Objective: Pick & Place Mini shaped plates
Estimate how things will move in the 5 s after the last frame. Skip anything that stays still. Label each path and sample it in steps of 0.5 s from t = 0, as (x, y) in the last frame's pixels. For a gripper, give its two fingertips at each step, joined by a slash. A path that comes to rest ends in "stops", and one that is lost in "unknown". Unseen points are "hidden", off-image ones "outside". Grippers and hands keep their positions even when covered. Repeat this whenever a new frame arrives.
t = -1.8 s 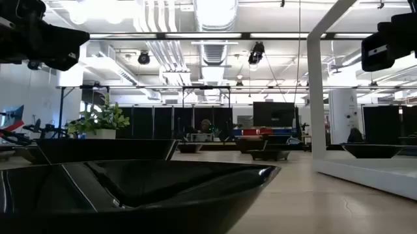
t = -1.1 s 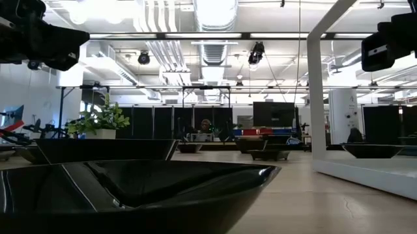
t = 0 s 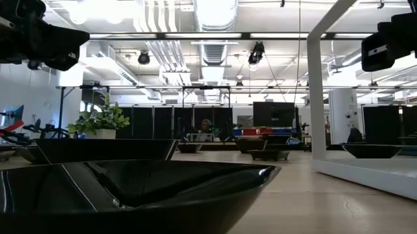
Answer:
robot's left gripper: (86, 41)/(86, 41) (86, 41)/(86, 41) (86, 41)/(86, 41) (86, 41)/(86, 41) (96, 31)/(96, 31) (111, 23)/(111, 23) (137, 34)/(137, 34) (153, 41)/(153, 41) (161, 44)/(161, 44) stops
robot's right gripper: (392, 22)/(381, 27) (392, 20)/(381, 25) outside (339, 27)/(338, 31) (337, 35)/(336, 38) (338, 26)/(339, 29) (332, 8)/(334, 11) outside/(321, 1) (290, 19)/(291, 22) (277, 52)/(279, 54) (268, 88)/(271, 90)

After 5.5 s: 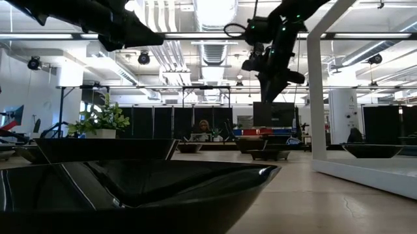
black square mini plate: (251, 146) (251, 146) (251, 146) (251, 146) (252, 145) (251, 144) (265, 123) (292, 98) (347, 76) hidden hidden
robot's right gripper: (263, 103)/(268, 104) (273, 121)/(282, 122) (265, 132)/(273, 133) (265, 141)/(273, 143) (265, 143)/(270, 145) (267, 144)/(268, 144) (276, 120)/(276, 120) (309, 91)/(310, 91) (355, 71)/(355, 71) outside outside

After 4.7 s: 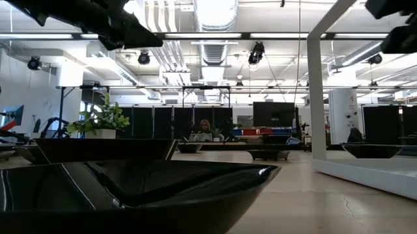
robot's left gripper: (161, 43)/(161, 43) (161, 43)/(161, 43) (162, 43)/(162, 43) (162, 43)/(162, 43) (162, 43)/(162, 43) (162, 43)/(162, 43) (162, 44)/(162, 44) (161, 44)/(161, 44) (154, 49)/(154, 49) (146, 55)/(146, 55) (135, 73)/(135, 73)
robot's right gripper: outside outside outside outside outside outside outside outside outside outside/(336, 5) outside

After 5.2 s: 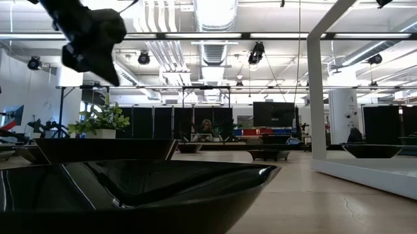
black rounded mini plate: (189, 148) (189, 148) (189, 148) (189, 148) (189, 148) (190, 148) (191, 145) (194, 131) (211, 81) (229, 48) (238, 36)
robot's left gripper: (115, 86)/(115, 86) (147, 103)/(147, 103) (162, 130)/(162, 130) (170, 135)/(172, 134) (171, 144)/(176, 142) (172, 148)/(178, 145) (176, 145)/(176, 145) (179, 122)/(179, 122) (197, 79)/(197, 79) (214, 46)/(214, 46) (221, 31)/(221, 31)
robot's right gripper: outside outside/(320, 1) outside/(320, 1) outside/(320, 1) outside/(320, 1) outside/(320, 1) outside/(320, 1) outside/(319, 3) (296, 22)/(299, 24) (278, 19)/(280, 20) (266, 18)/(268, 20)

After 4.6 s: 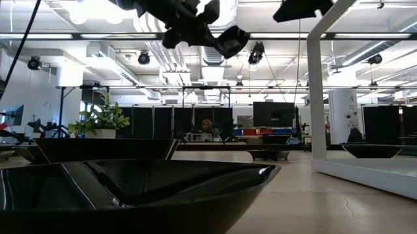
black rounded mini plate: (232, 42) (240, 35) (246, 29) (246, 30) (245, 31) (247, 27) (248, 24) stops
robot's left gripper: (215, 42)/(215, 42) (222, 29)/(222, 29) (229, 31)/(229, 31) (228, 32)/(228, 32) (227, 32)/(227, 32) (229, 27)/(229, 27) (230, 26)/(230, 26) (230, 25)/(230, 25) (230, 25)/(230, 25) (228, 30)/(232, 27) (229, 28)/(234, 25)
robot's right gripper: (273, 19)/(275, 21) (266, 18)/(268, 20) (263, 17)/(264, 19) stops

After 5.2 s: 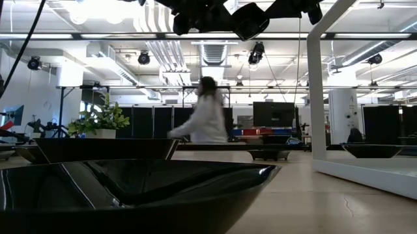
black rounded mini plate: (250, 21) (251, 21) (251, 22) (254, 24) (271, 31) (319, 38) (380, 57) hidden hidden hidden hidden
robot's left gripper: (229, 27)/(234, 24) (228, 26)/(233, 22) (226, 32)/(230, 29) (208, 28)/(212, 25) (192, 15)/(195, 12) (189, 13)/(192, 9) (190, 12)/(193, 8) (191, 11)/(193, 7) (194, 6)/(196, 1) outside outside
robot's right gripper: (264, 17)/(264, 17) (265, 17)/(265, 17) (266, 18)/(266, 18) (267, 20)/(267, 20) (282, 29)/(282, 29) (318, 36)/(318, 36) (397, 58)/(397, 58) outside outside outside outside

